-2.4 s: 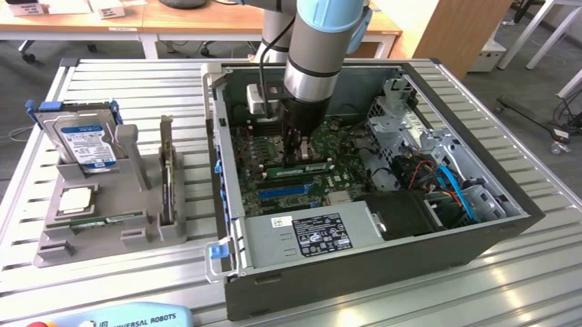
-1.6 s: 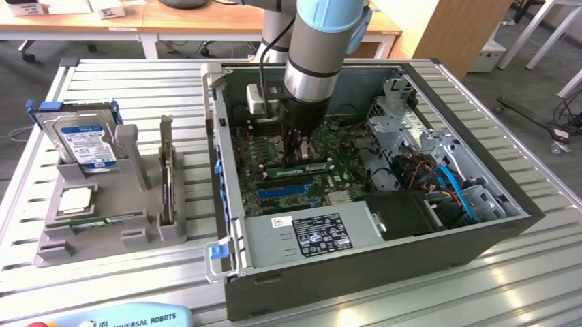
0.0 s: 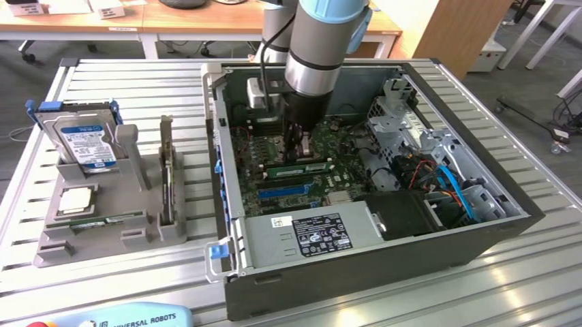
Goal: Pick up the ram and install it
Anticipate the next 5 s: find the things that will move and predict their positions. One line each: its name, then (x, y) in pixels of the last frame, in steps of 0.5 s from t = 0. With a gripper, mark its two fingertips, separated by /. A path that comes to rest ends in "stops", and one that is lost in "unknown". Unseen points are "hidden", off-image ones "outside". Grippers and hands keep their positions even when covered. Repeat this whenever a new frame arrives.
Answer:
gripper: (288, 162)/(288, 162) (289, 158)/(289, 158) (290, 153)/(290, 153) (291, 149)/(291, 149) (291, 149)/(291, 149) (297, 149)/(297, 149) (304, 148)/(304, 148) stops

